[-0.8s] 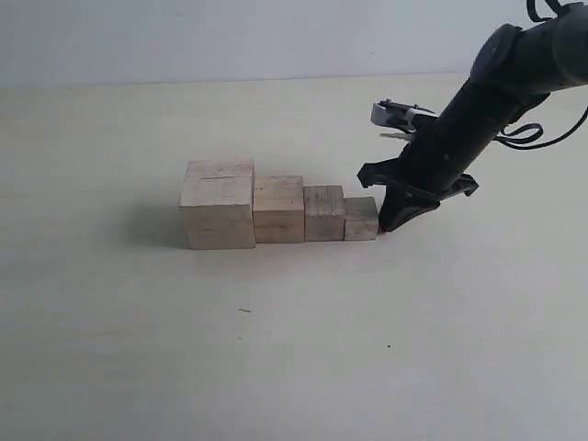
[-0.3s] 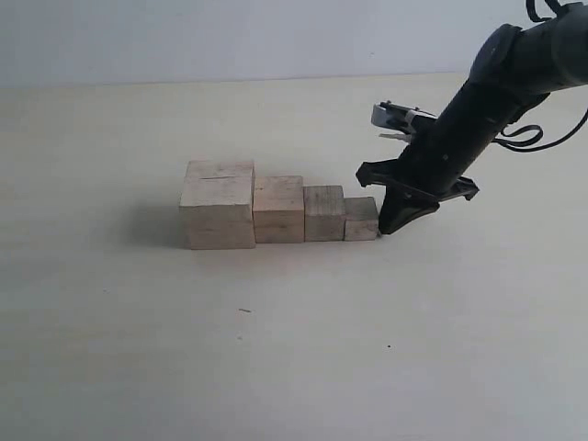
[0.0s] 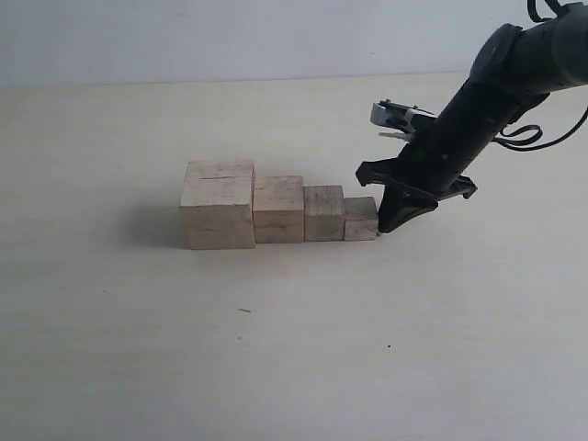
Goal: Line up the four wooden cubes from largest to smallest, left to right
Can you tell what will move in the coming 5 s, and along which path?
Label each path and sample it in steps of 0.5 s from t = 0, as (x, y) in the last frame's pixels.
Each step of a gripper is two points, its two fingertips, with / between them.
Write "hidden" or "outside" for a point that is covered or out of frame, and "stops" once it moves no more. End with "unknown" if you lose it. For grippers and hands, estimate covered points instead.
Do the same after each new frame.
robot's right gripper: (380, 228)/(380, 228) (380, 228)/(380, 228) (380, 228)/(380, 228) (380, 228)/(380, 228) (380, 228)/(380, 228) (384, 226)/(384, 226) (377, 224)/(377, 224) (428, 140)/(428, 140) (509, 79)/(509, 79) (556, 70)/(557, 70) (529, 112)/(529, 112)

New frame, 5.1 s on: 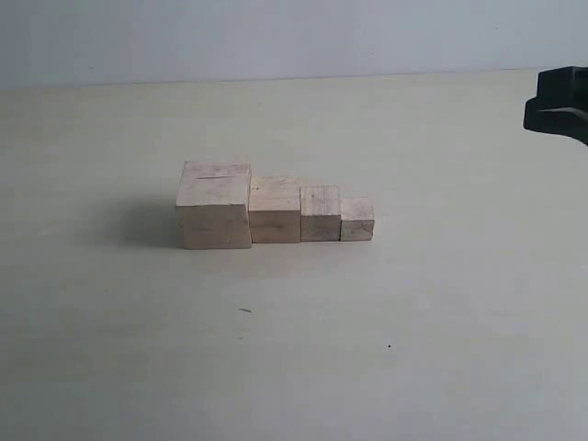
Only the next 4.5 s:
robot's right gripper: (529, 112)/(529, 113) (532, 100)/(532, 100) outside outside outside outside outside stops

